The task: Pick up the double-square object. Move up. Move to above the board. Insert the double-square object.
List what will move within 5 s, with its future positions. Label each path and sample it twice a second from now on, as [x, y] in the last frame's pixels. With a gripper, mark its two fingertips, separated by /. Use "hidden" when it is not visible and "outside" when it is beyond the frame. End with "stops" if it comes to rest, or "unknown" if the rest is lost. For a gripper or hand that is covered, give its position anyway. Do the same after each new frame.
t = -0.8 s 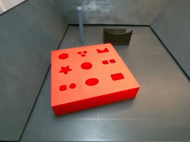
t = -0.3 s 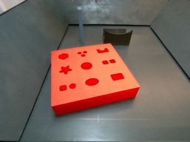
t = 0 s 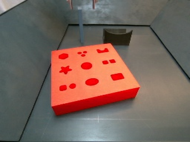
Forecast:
blue-gray double-square peg: [81, 26] [81, 26] [84, 26] [84, 26] [83, 19] [85, 10] [86, 7] [87, 3] [88, 0] stops
gripper: [93, 9]/[74, 10] [93, 18]/[74, 19] [88, 18]/[80, 19] [88, 19]/[80, 19] [88, 12]/[79, 13] [90, 2]/[81, 2] outside outside outside outside outside

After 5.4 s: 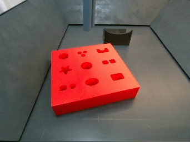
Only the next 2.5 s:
blue-gray double-square peg: [89, 0] [99, 2] [109, 21] [114, 30] [115, 37] [112, 39]
gripper: outside outside [121, 12]/[109, 9] [123, 23]/[115, 19] [121, 31]/[115, 26] [117, 34]/[112, 29]

